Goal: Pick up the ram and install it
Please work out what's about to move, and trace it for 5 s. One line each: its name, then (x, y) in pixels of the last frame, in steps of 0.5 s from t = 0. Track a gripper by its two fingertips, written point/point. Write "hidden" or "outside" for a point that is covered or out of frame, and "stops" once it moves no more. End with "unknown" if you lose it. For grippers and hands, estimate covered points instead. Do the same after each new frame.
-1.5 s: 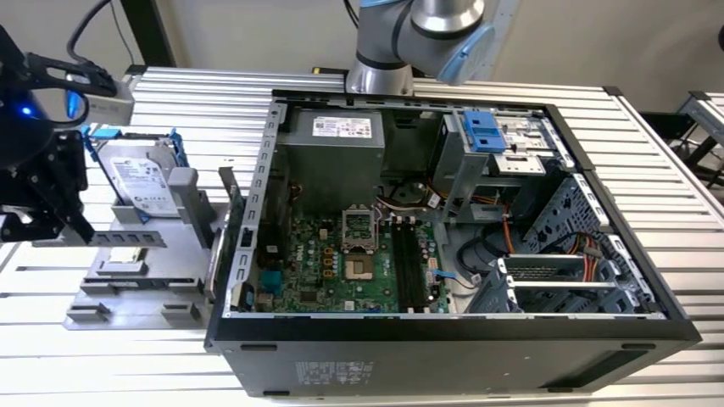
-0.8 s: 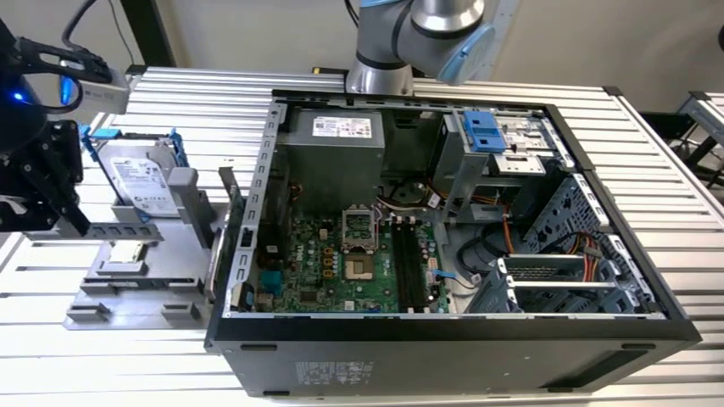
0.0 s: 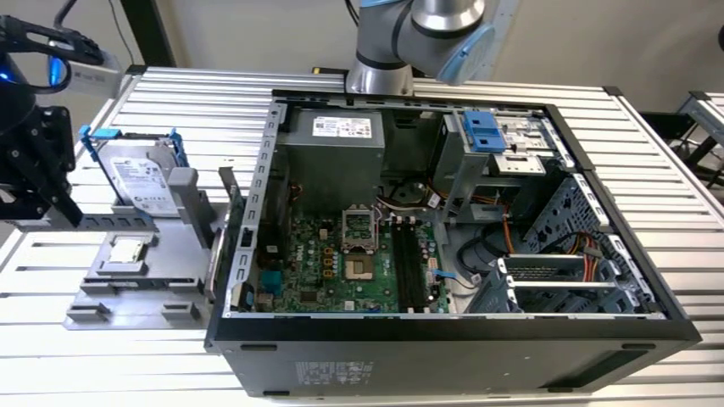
RAM stick: (85, 222) (80, 215) (75, 209) (70, 202) (66, 196) (69, 196) (72, 196) (75, 196) (86, 196) (104, 196) (122, 196)
gripper: (71, 220)/(71, 220) (65, 214)/(65, 214) (60, 207)/(60, 207) (54, 200)/(54, 200) (49, 193)/(49, 193) (48, 192)/(48, 192) (48, 192)/(48, 192) (52, 192)/(52, 192) (70, 193)/(70, 193) (88, 193)/(88, 193) (105, 193)/(105, 193)

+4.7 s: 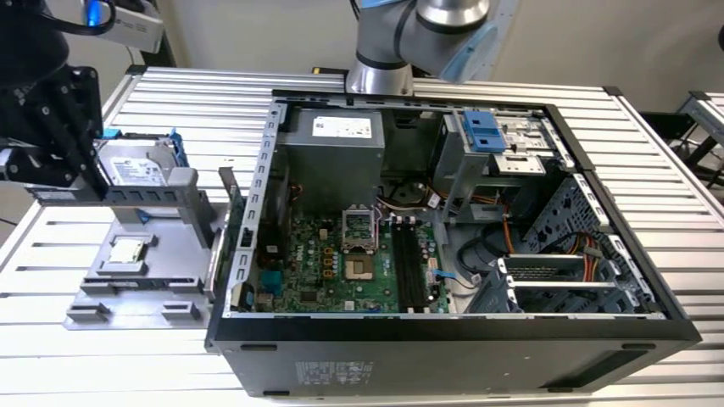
RAM stick: (111, 196) (130, 196) (148, 196) (167, 196) (186, 197) (207, 197) (227, 197) (247, 197) (266, 197) (285, 197) (304, 198)
gripper: (95, 193)/(95, 193) (111, 193)/(111, 193) (130, 194)/(130, 194) (151, 194)/(151, 194) (173, 194)/(173, 194) (195, 195)/(195, 195) (215, 195)/(215, 195) (235, 195)/(235, 195) (254, 196)/(254, 196) (274, 196)/(274, 196) (293, 196)/(293, 196)

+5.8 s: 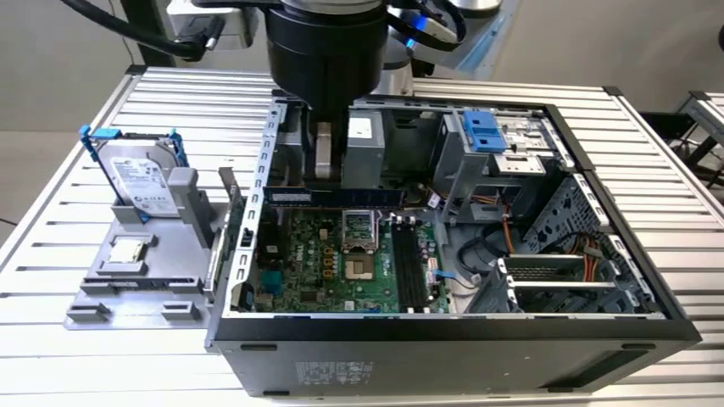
RAM stick: (335, 198) (357, 198) (379, 198) (403, 198) (419, 198) (433, 198) (448, 199) (461, 199) (464, 199) (465, 199) (460, 184)
gripper: (322, 197)/(322, 197) (345, 197)/(345, 197) (368, 198)/(368, 198) (389, 198)/(389, 198) (410, 198)/(410, 198) (431, 199)/(431, 199) (443, 199)/(443, 199) (447, 199)/(447, 199) (452, 199)/(452, 199) (452, 198)/(452, 198) (448, 186)/(448, 186)

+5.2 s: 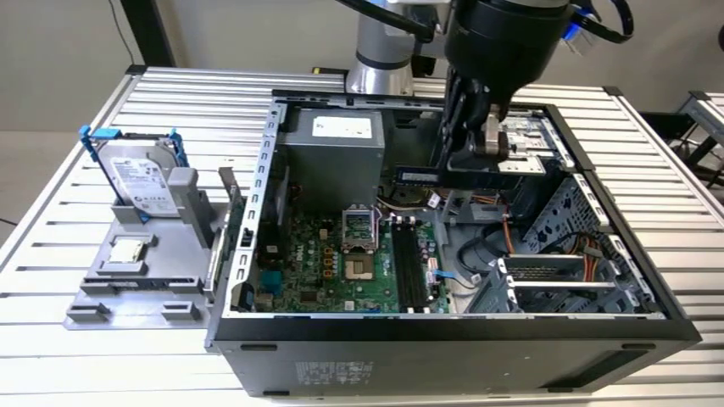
RAM stick: (458, 179) (455, 167) (452, 159) stops
gripper: (446, 180)/(446, 180) (443, 166)/(443, 166) (441, 159)/(441, 159) stops

